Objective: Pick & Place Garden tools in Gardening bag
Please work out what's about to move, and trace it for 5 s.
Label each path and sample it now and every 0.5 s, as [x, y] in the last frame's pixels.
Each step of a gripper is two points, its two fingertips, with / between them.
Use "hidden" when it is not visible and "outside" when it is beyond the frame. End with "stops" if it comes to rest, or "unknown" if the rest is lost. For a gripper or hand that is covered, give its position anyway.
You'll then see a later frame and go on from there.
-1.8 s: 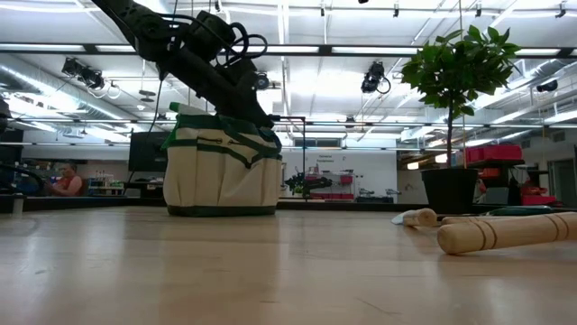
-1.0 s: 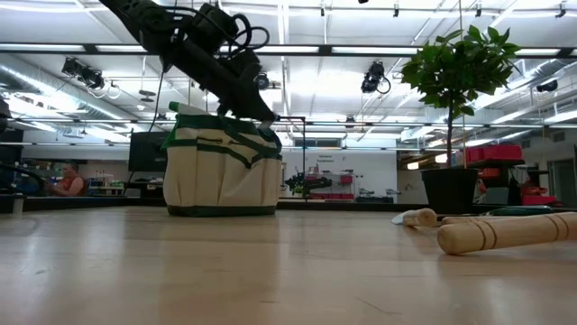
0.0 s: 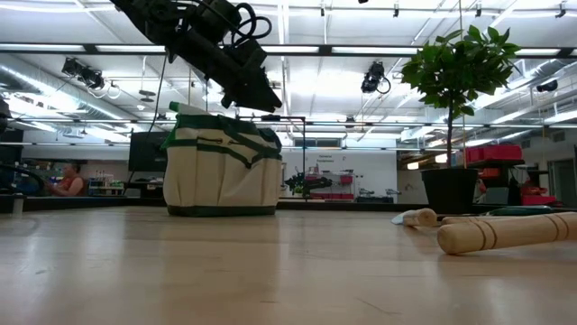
robot's left gripper: [273, 110]/[280, 105] [276, 98]/[282, 91] [279, 59]/[282, 53] [283, 39]/[284, 34] [269, 12]/[270, 6] outside outside stops
robot's right gripper: outside outside outside outside outside outside [400, 15]/[396, 21] [446, 47]/[440, 52] [483, 86]/[472, 92] [520, 126]/[491, 134] [530, 159]/[498, 165]

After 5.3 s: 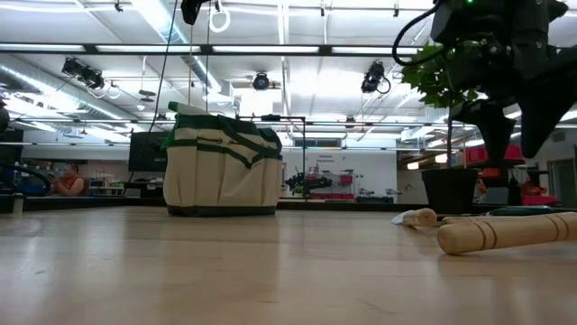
dark green pruning shears: [512, 212] [512, 212] [512, 212] [512, 212] [512, 212] [512, 212] [512, 212] [511, 212] [504, 208] [448, 169] [406, 118]
robot's right gripper: [528, 157]/[496, 163] [510, 121]/[482, 130] [515, 153]/[488, 158] [523, 184]/[495, 186] [530, 206]/[499, 206] [549, 221]/[514, 220] [540, 223]/[518, 221] [534, 222]/[524, 221] [531, 219]/[523, 219] [473, 175]/[467, 176] [413, 120]/[409, 122]

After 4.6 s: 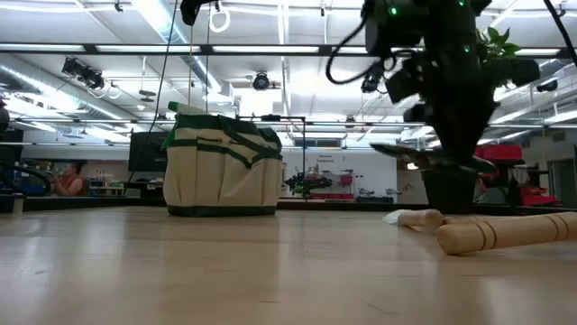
dark green pruning shears: [434, 159] [399, 108] [365, 58] [331, 7] hidden hidden hidden hidden [326, 2] stops
robot's right gripper: [462, 166]/[457, 166] [399, 107]/[396, 109] [357, 55]/[355, 57] outside outside outside outside outside outside outside outside

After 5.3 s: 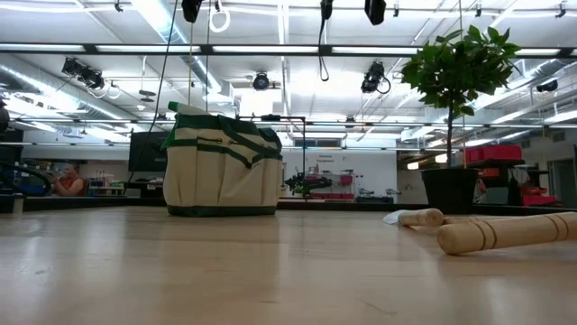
dark green pruning shears: [326, 4] [326, 3] [328, 5] [330, 6] [330, 7] [325, 3] [318, 18] [314, 21] [311, 18] [308, 15] [307, 12]
robot's left gripper: outside outside outside outside outside outside outside outside outside [263, 27]/[268, 7] [279, 37]/[286, 6]
robot's right gripper: outside outside outside outside outside outside outside/[314, 5] [307, 19]/[309, 25] [306, 15]/[307, 21] [304, 1]/[304, 8] outside

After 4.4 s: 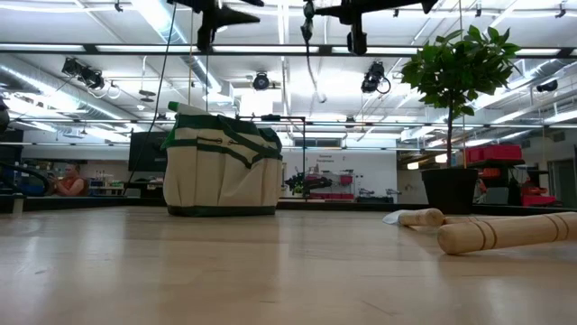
dark green pruning shears: [308, 15] [307, 13] [306, 10] [306, 8] [306, 8] [305, 6] [304, 3] stops
robot's left gripper: [260, 21]/[264, 5] [273, 42]/[281, 12] [288, 37]/[294, 6] [297, 42]/[304, 10] [301, 40]/[307, 8] [301, 40]/[307, 9] [289, 35]/[293, 4] [276, 20]/outside [282, 4]/[278, 2] outside/[279, 19] outside/[279, 17]
robot's right gripper: [304, 2]/[304, 9] outside/[304, 1] outside outside outside outside outside stops

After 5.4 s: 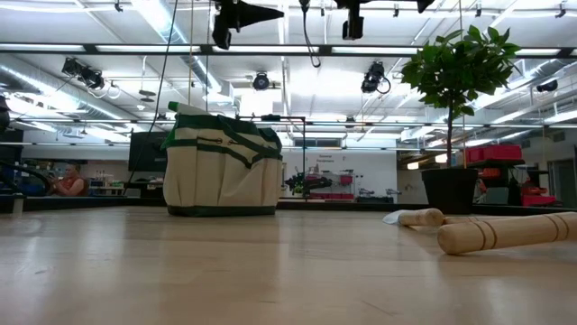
dark green pruning shears: [305, 1] [305, 1] [305, 1] [305, 1] [305, 1] [306, 2] [306, 5] [303, 6] [293, 5] [291, 5] [292, 10]
robot's left gripper: outside/[285, 13] outside/[297, 12] outside/[307, 17] outside/[308, 9] outside/[308, 5] outside/[308, 6] [308, 2]/[307, 10] [306, 4]/[305, 11] outside/[297, 0] outside [297, 2]/[296, 8]

